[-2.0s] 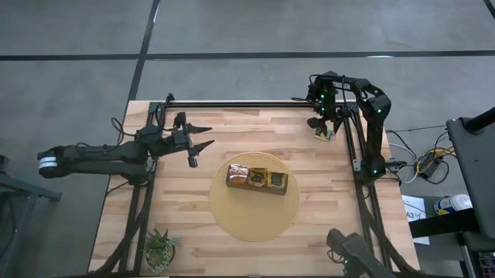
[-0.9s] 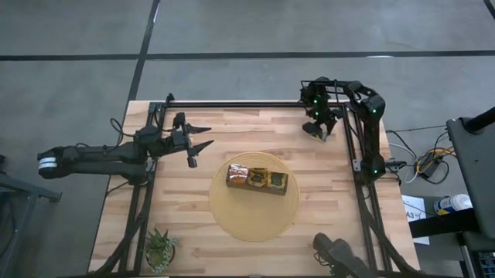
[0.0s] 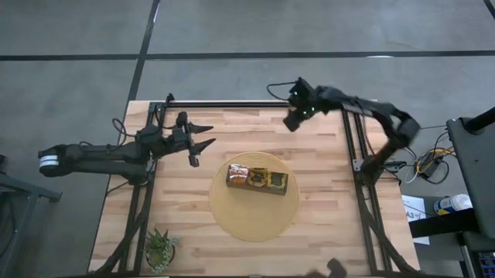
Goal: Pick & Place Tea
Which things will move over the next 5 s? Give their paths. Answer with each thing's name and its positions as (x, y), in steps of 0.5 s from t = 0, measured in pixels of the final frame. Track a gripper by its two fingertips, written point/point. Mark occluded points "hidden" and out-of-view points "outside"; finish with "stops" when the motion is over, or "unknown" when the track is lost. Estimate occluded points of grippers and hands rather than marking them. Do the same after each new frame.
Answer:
yellow tea packet: hidden hidden (268, 122) (266, 125) (263, 133) (255, 150) (256, 153) (260, 158) (271, 177) (274, 181) (275, 180)
robot's left gripper: (213, 128)/(215, 138) (233, 129)/(236, 139) (262, 128)/(265, 139) (263, 121)/(267, 130) (260, 126)/(260, 127) (254, 149)/(254, 149) (253, 151)/(253, 151) (249, 146)/(248, 151) (237, 120)/(240, 130) (238, 130)/(240, 142) (234, 131)/(236, 142)
robot's right gripper: (295, 119)/(296, 119) (273, 114)/(274, 114) (267, 120)/(268, 119) (266, 122)/(266, 122) (260, 137)/(262, 132) (256, 156)/(257, 139) (254, 154)/(254, 153) (258, 157)/(258, 157) (269, 188)/(269, 188) (276, 186)/(276, 186) (280, 185)/(280, 185)

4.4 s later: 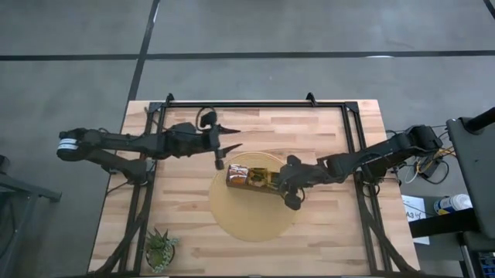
robot's right gripper: (275, 187)/(275, 187) (281, 185)/(281, 185) (280, 181)/(280, 181) (283, 183)/(283, 181) (284, 184)/(284, 173) (283, 192)/(283, 188) (278, 188)/(278, 188) (280, 188)/(280, 188) (280, 192)/(280, 192) (278, 175)/(278, 175) (279, 183)/(279, 183)

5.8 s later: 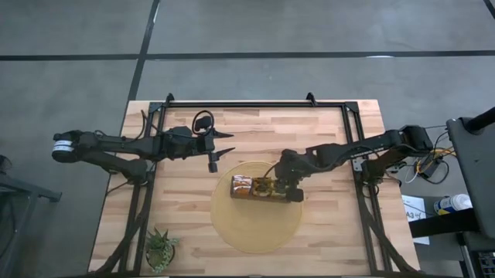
yellow tea packet: (278, 186) (275, 186) (271, 186) (268, 185) stops
robot's left gripper: (233, 136)/(235, 147) (233, 136)/(235, 147) (233, 136)/(235, 147) (233, 136)/(235, 147) (233, 136)/(235, 147) (233, 136)/(235, 147) (231, 137)/(233, 148) (221, 140)/(222, 150) (215, 147)/(216, 157) (200, 140)/(200, 150) (185, 135)/(186, 145)
robot's right gripper: (279, 183)/(279, 183) (267, 191)/(267, 191) (262, 196)/(262, 196) (262, 195)/(262, 195) (262, 192)/(262, 192) (261, 185)/(261, 185) (261, 178)/(261, 178) (265, 172)/(265, 172) (278, 171)/(278, 171) (315, 158)/(314, 158) (330, 163)/(329, 163)

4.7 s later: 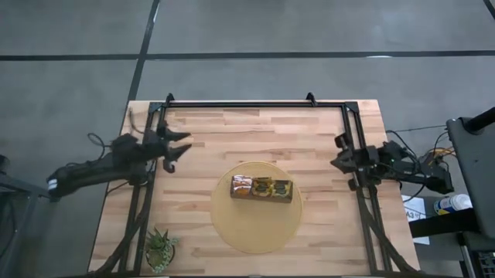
robot's left gripper: (192, 135)/(193, 145) (190, 139)/(191, 149) (195, 146)/(196, 155) stops
robot's right gripper: (330, 162)/(330, 162) (325, 165)/(325, 165) (311, 164)/(311, 163) stops

